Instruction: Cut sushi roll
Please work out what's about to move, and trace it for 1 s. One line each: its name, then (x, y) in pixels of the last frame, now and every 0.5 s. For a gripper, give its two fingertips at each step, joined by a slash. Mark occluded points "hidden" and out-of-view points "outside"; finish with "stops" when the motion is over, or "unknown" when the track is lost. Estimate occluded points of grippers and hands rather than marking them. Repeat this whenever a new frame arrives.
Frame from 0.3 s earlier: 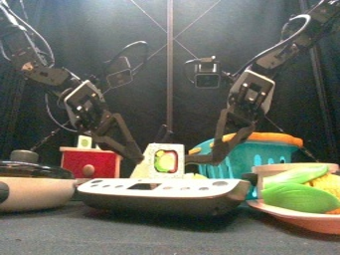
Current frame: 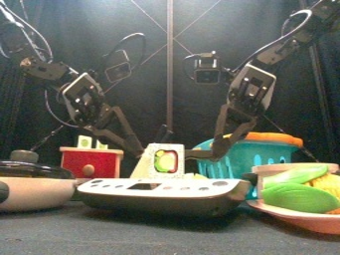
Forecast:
toy knife with black handle: (180, 154) (178, 133) (178, 140)
left gripper: (141, 155)/(144, 153) (135, 131)/(139, 127) (134, 146)/(138, 142)
right gripper: (216, 159)/(213, 156) (224, 141)/(219, 138) (221, 141)/(217, 139)

